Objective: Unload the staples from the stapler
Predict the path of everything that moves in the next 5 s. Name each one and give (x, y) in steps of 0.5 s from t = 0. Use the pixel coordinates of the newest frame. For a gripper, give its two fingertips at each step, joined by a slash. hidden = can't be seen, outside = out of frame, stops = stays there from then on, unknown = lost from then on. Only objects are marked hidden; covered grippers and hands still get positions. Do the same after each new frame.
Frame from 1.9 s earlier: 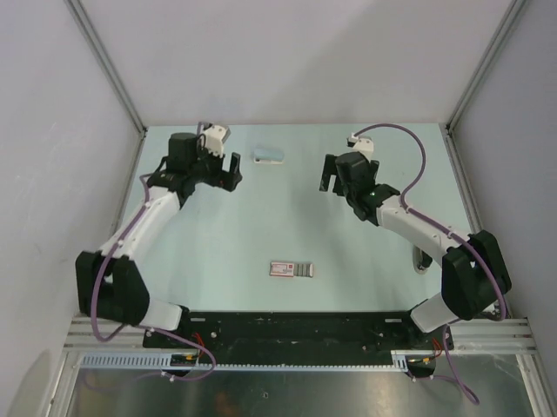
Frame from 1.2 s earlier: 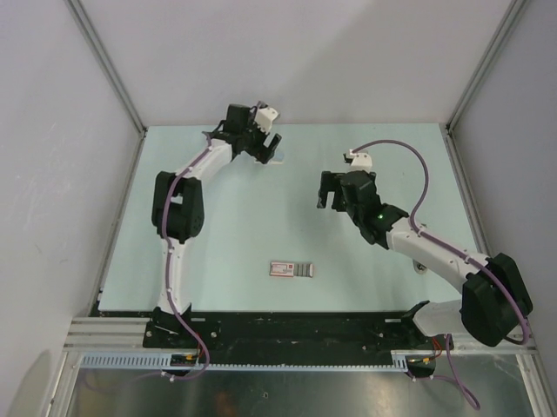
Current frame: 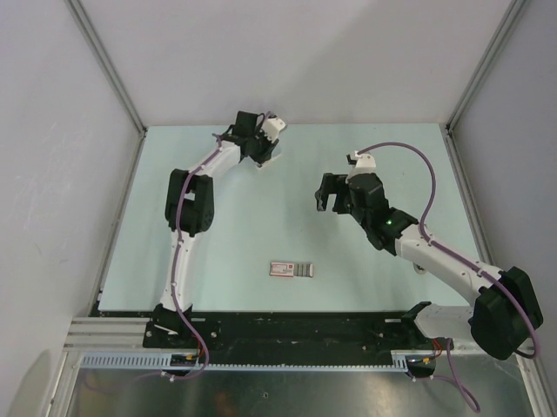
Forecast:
light blue and white stapler: (268, 157) (249, 180) (230, 216) (217, 230) (215, 232) hidden hidden hidden hidden hidden (225, 228)
robot's left gripper: (266, 154)/(270, 158) (250, 170)/(254, 174) (225, 217)/(231, 219) (210, 219)/(234, 226) (173, 203)/(201, 204) (158, 219)/(183, 214) (154, 219)/(181, 216) (155, 220)/(181, 217) (157, 221)/(183, 220) (158, 221)/(184, 220) (165, 219)/(191, 222)
robot's right gripper: (317, 194)/(345, 193) (316, 194)/(344, 193) (308, 209)/(335, 206) (284, 234)/(311, 227) (229, 226)/(258, 220) (206, 229)/(232, 225) (213, 233)/(232, 231) (222, 236)/(230, 235) (216, 234)/(231, 231) (218, 234)/(230, 231) (221, 233)/(229, 232)

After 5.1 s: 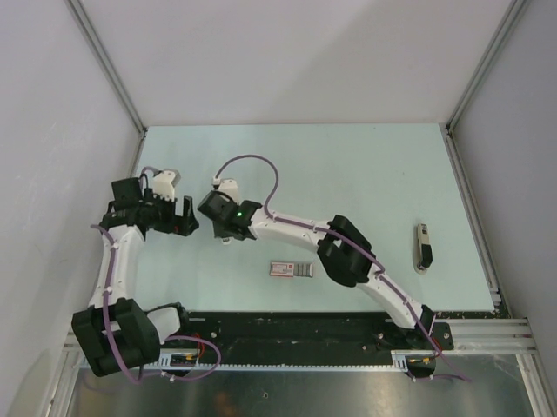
light blue and white stapler: (225, 228) (228, 202) (222, 206) (218, 207) (216, 207) (214, 208) (214, 209) (210, 212) (211, 221) (218, 224) (220, 222)
robot's left gripper: (172, 218)/(197, 224) (195, 220)/(215, 230) (206, 225)/(220, 234) (208, 225)/(215, 230) (205, 224)/(216, 232) (211, 229)/(214, 231) (209, 229)/(210, 230) (194, 226)/(195, 227) (189, 223)/(190, 225) (191, 222)/(192, 223) (197, 227)/(202, 233)
robot's right gripper: (222, 229)/(230, 228) (226, 203)/(234, 205) (221, 210)/(229, 212) (216, 211)/(224, 213) (214, 213)/(221, 215) (212, 215)/(220, 217) (214, 219)/(221, 221) (217, 225)/(225, 226) (219, 237)/(227, 236) (225, 246)/(233, 244) (224, 234)/(231, 233)

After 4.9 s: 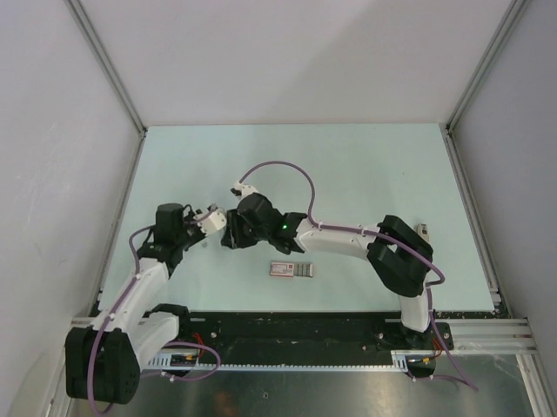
light blue and white stapler: (218, 222) (226, 221) (245, 235) (247, 238) (248, 238) (248, 238) (247, 238) (245, 239) (240, 240) (231, 237) (227, 232)
black and beige stapler: (423, 248) (423, 248) (423, 248) (423, 248) (423, 248) (423, 248) (422, 248) (419, 248) (413, 246) (385, 234) (331, 215)
robot's left gripper: (191, 224)/(195, 229) (210, 237)/(224, 252) (180, 188)/(201, 200) (183, 194)/(204, 204) (234, 203)/(251, 221) (260, 207)/(276, 227) (257, 204)/(272, 226) (248, 216)/(261, 239) (241, 216)/(255, 239) (229, 216)/(244, 237) (211, 219)/(231, 236)
robot's right gripper: (225, 241)/(232, 239) (225, 226)/(232, 225) (244, 222)/(245, 222) (242, 230)/(244, 230) (345, 183)/(376, 193) (424, 219)/(449, 241) (415, 231)/(439, 250) (408, 239)/(430, 254) (411, 245)/(420, 251) (383, 236)/(391, 238) (324, 214)/(332, 214)

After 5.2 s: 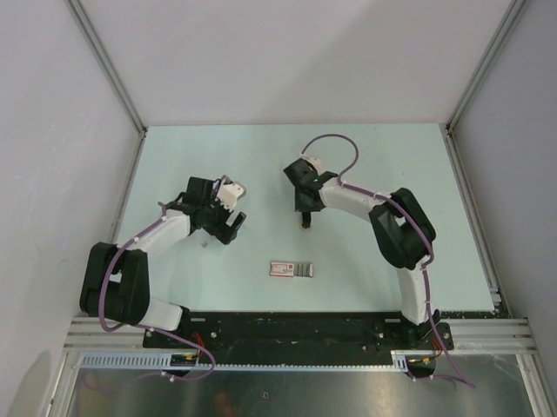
black and beige stapler: (305, 206) (282, 208) (284, 210) (286, 215) (286, 219) (282, 214) (266, 200) (259, 195) stops
robot's left gripper: (215, 220)/(235, 236) (225, 207)/(244, 224) (231, 211)/(249, 228) (221, 214)/(238, 226) (206, 218)/(227, 230) (202, 197)/(227, 210) (223, 204)/(242, 214) (240, 212)/(256, 223) (247, 217)/(259, 226) (253, 217)/(258, 221) (250, 217)/(253, 219)
robot's right gripper: (302, 210)/(309, 209) (279, 212)/(287, 211) (280, 220)/(290, 219) (282, 228)/(292, 225) (281, 228)/(294, 224) (286, 228)/(294, 225) (262, 201)/(270, 200) (259, 207)/(267, 208) (256, 201)/(264, 202) (259, 204)/(266, 206) (261, 202)/(268, 204)

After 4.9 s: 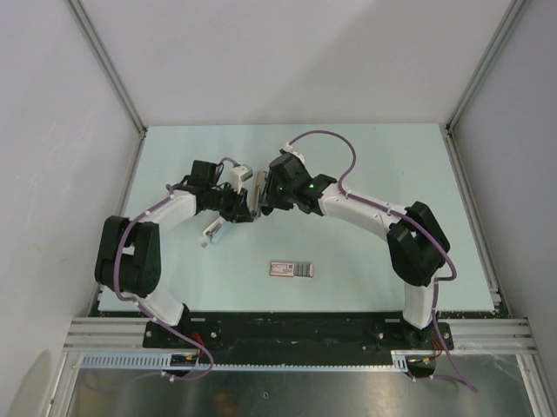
black and beige stapler: (262, 194) (266, 195) (277, 203) (281, 209) (284, 211) (289, 205) (302, 191) (311, 183) (312, 188) stops
robot's left gripper: (251, 217)/(253, 219) (245, 206)/(247, 208) (250, 203)/(251, 204) (247, 198)/(248, 200) (246, 192)/(247, 194) (262, 205)/(263, 207) (282, 220)/(282, 221) (249, 190)/(255, 196) (238, 196)/(246, 203) (225, 195)/(245, 212) (225, 203)/(245, 220)
robot's right gripper: (260, 202)/(268, 204) (268, 208)/(275, 209) (279, 226)/(286, 226) (283, 234)/(290, 233) (287, 237)/(294, 236) (289, 220)/(296, 220) (295, 201)/(302, 202) (314, 188)/(322, 189) (313, 199)/(320, 199) (310, 198)/(318, 197) (303, 194)/(319, 193)

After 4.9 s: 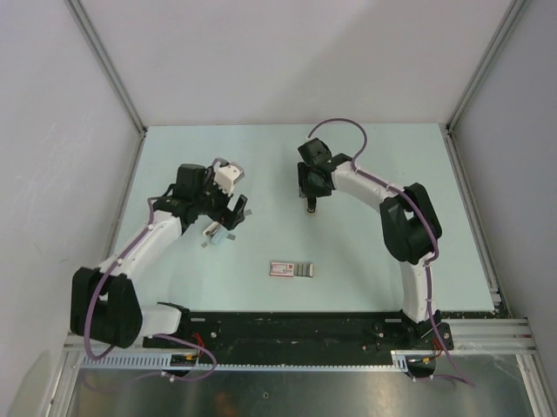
small grey staple strip: (245, 213) (245, 213) hidden hidden hidden hidden (266, 190) (289, 176) (296, 172) stops
robot's left gripper: (223, 201)/(244, 217) (237, 195)/(251, 210) (247, 202)/(253, 212) (247, 206)/(253, 217) (249, 210)/(252, 215) (252, 213)/(252, 213) (273, 181)/(273, 181) (294, 170)/(294, 170) (300, 163)/(300, 163) stops
robot's right gripper: (304, 196)/(317, 195) (307, 175)/(334, 176) (302, 191)/(321, 189) (305, 186)/(325, 185) (306, 186)/(323, 185) (309, 184)/(322, 184) (309, 180)/(324, 179) (295, 186)/(309, 181) (295, 174)/(306, 170) (295, 173)/(300, 169) (291, 175)/(294, 173)

